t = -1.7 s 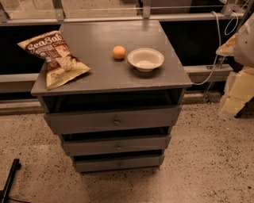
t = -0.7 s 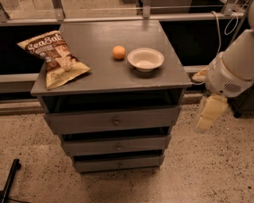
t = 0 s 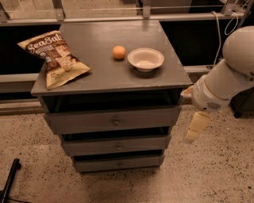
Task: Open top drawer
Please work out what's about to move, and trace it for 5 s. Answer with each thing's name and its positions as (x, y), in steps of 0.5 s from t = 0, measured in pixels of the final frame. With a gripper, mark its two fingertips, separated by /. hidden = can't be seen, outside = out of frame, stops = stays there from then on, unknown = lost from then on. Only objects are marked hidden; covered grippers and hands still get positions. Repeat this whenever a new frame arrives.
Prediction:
robot gripper: (181, 94)/(187, 142) (170, 103)/(175, 149) (164, 107)/(169, 150) (160, 106)/(164, 149) (156, 105)/(159, 146) (154, 101)/(157, 142) (152, 102)/(155, 137) (151, 103)/(152, 130) (151, 104)/(151, 123) (151, 106)/(152, 118) (151, 107)/(152, 118)

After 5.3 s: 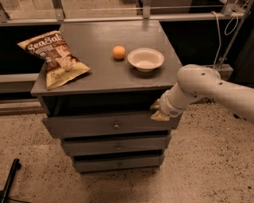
gray wooden drawer: (113, 115) (113, 116) (113, 117) (113, 117) (113, 117) (113, 117) (113, 118) (113, 118) (113, 118) (113, 119) (113, 120)
robot gripper: (150, 108)/(152, 118) (150, 110)/(151, 117) (150, 112)/(151, 118) (150, 113)/(151, 118) (149, 113)/(150, 119) (149, 113)/(150, 119) (149, 114)/(150, 120) (148, 114)/(150, 128) (144, 113)/(152, 155) (143, 116)/(150, 157) (142, 117)/(144, 150)

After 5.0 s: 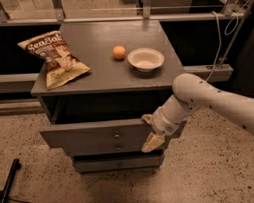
gray wooden drawer: (113, 120) (113, 121) (113, 122) (113, 124) (114, 128) (114, 133) stops
robot gripper: (142, 117)/(144, 150) (141, 119)/(143, 147) (141, 121)/(142, 145) (140, 125)/(143, 142) (141, 134)/(144, 142) (144, 141)/(147, 147) (148, 141)/(150, 143) (151, 136)/(154, 139) (154, 129)/(156, 132) (155, 126)/(157, 129) (151, 131)/(153, 134)

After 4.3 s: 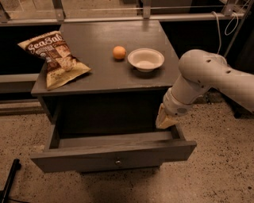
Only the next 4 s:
gray wooden drawer: (114, 133) (114, 133) (114, 133) (114, 134) (114, 136) (114, 137) stops
robot gripper: (156, 124)/(158, 127) (152, 129)/(154, 132) (148, 134)/(151, 137) (145, 139)/(147, 142) (143, 143)/(145, 146) (142, 145)/(145, 148) (143, 147)/(145, 150) (150, 142)/(153, 146) (161, 133)/(163, 136)

